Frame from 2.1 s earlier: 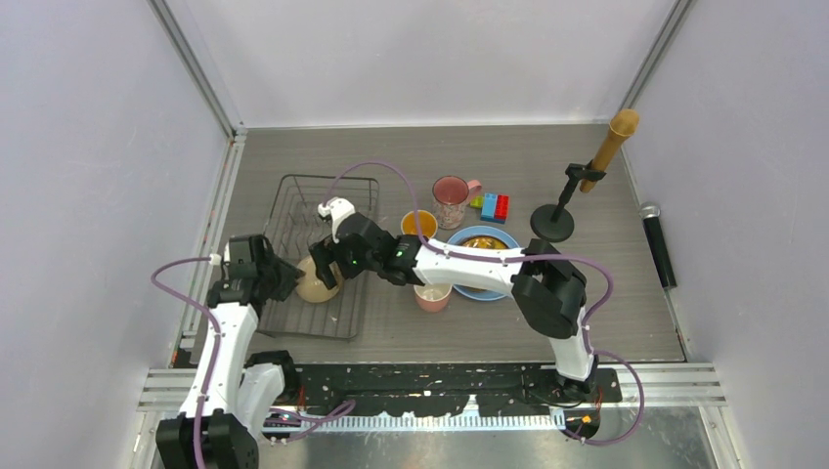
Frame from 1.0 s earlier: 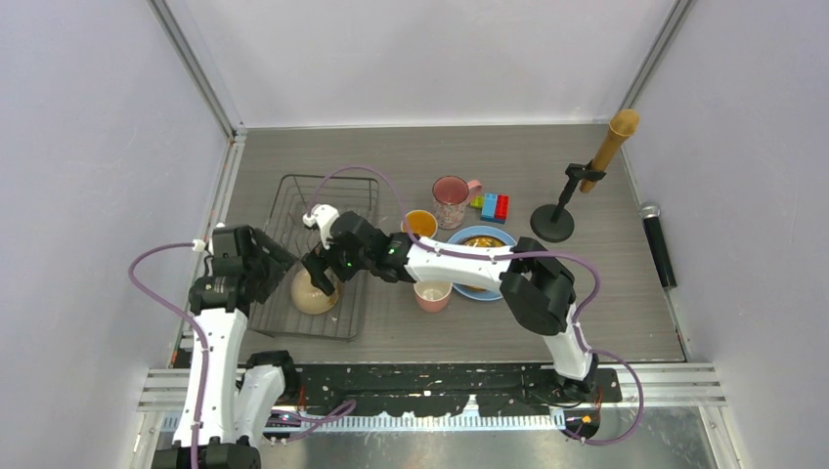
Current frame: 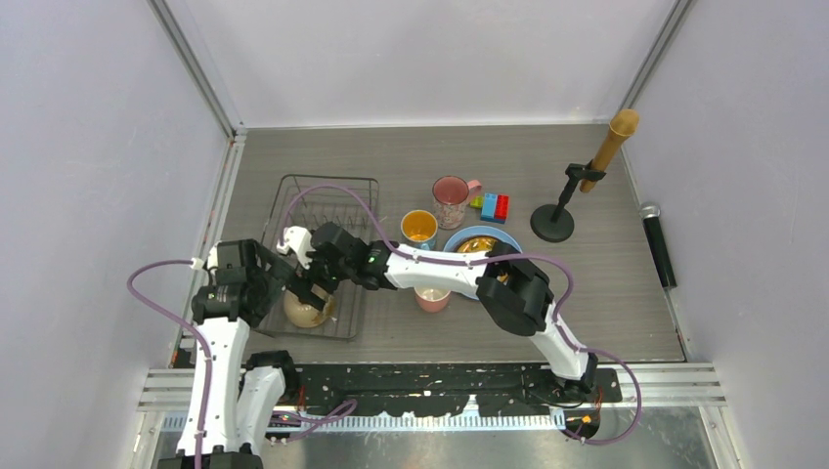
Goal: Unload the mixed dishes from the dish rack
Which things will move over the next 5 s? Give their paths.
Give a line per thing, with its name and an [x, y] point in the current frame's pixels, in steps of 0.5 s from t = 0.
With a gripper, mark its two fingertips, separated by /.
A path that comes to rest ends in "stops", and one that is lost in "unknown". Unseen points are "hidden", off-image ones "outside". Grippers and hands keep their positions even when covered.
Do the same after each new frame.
beige bowl: [307, 304] [312, 296] [317, 285] [317, 284] [315, 284] [326, 284] [344, 285] [346, 283] [344, 280] [331, 289] [329, 288]
black wire dish rack: [320, 255] [320, 255] [321, 255] [321, 256] [321, 257] [330, 258] [344, 259] [344, 257] [342, 252] stops
robot's left gripper: [267, 309]/[292, 276] [265, 305]/[289, 271] [285, 309]/[306, 276] [292, 294]/[309, 261] [294, 299]/[308, 265] [277, 268]/[299, 236] [274, 298]/[298, 272] [290, 302]/[299, 292] [295, 298]/[301, 292] stops
robot's right gripper: [302, 299]/[316, 265] [316, 280]/[341, 253] [317, 277]/[343, 255] [314, 285]/[339, 263] [310, 285]/[334, 263] [330, 290]/[355, 269] [341, 277]/[367, 258] [336, 267]/[367, 255] [335, 274]/[366, 265] [317, 279]/[346, 273] [330, 279]/[349, 273]

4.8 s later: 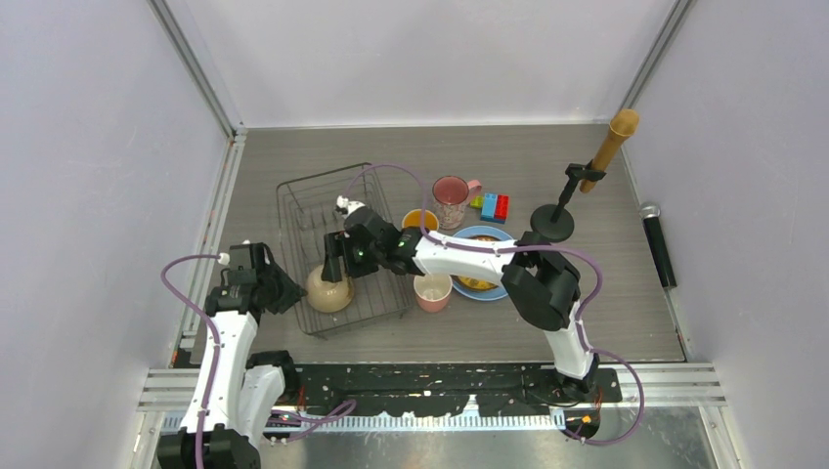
beige bowl: [329, 289] [329, 285] [335, 280] [337, 276] [346, 268] [347, 268] [348, 267] [349, 267] [350, 266] [346, 261] [343, 255]
robot's left gripper: [299, 297]/[303, 292] [297, 297]/[301, 293] [289, 289]/[297, 281] [287, 287]/[298, 274] [294, 279]/[314, 255] [317, 279]/[336, 255] [334, 271]/[348, 255] [341, 258]/[345, 252] [339, 255]/[343, 250] [336, 249]/[337, 249] [337, 242]/[338, 242]
robot's right gripper: [323, 278]/[347, 272] [339, 272]/[347, 270] [349, 264]/[350, 264] [357, 261]/[360, 260] [369, 261]/[372, 261] [369, 261]/[372, 261] [369, 262]/[372, 261] [366, 260]/[370, 259] [364, 254]/[376, 253] [357, 246]/[390, 244] [359, 244]/[393, 241]

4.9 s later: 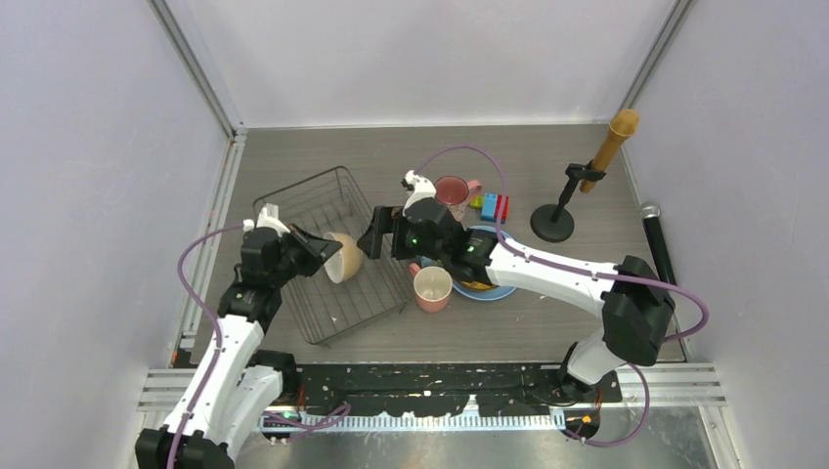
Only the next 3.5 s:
beige bowl: [342, 257] [348, 246] [382, 263] [440, 302] [469, 345] stops
robot's left gripper: [337, 244]/[338, 243] [338, 228]/[339, 228] [384, 248]/[385, 249] [434, 275]/[435, 276] [427, 270]/[430, 277] [364, 244]/[404, 266] [297, 262]/[336, 252] [293, 266]/[335, 255]
robot's right gripper: [359, 244]/[393, 240] [362, 246]/[390, 244] [410, 228]/[441, 232] [437, 243]/[474, 246] [450, 267]/[489, 268] [480, 297]/[519, 300] [497, 269]/[533, 280] [508, 253]/[548, 264]

